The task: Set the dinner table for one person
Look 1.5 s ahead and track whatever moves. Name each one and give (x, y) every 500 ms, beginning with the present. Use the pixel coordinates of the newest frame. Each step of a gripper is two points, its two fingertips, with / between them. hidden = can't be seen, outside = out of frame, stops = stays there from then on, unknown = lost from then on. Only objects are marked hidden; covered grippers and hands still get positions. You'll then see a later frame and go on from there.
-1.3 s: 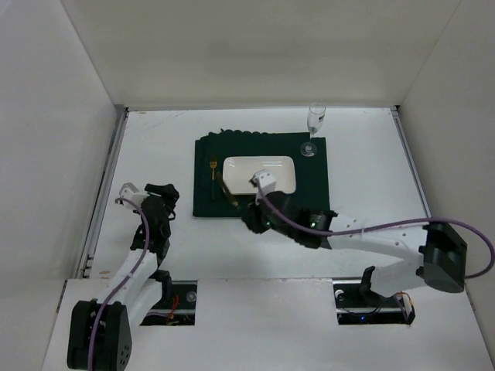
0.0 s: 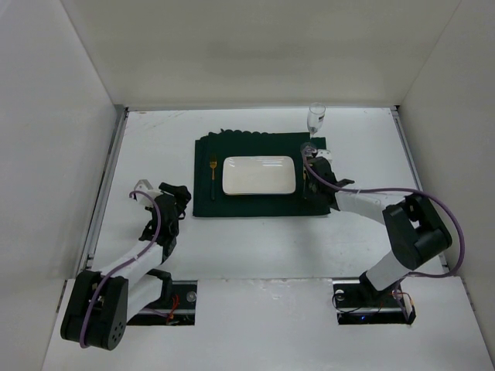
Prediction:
robot's left gripper: (175, 197)/(183, 187) (175, 197)/(184, 187) (173, 195)/(174, 193) (161, 205)/(169, 195)
robot's right gripper: (307, 191)/(309, 191) (303, 183)/(313, 184) (326, 171)/(326, 171) (333, 183)/(343, 191)

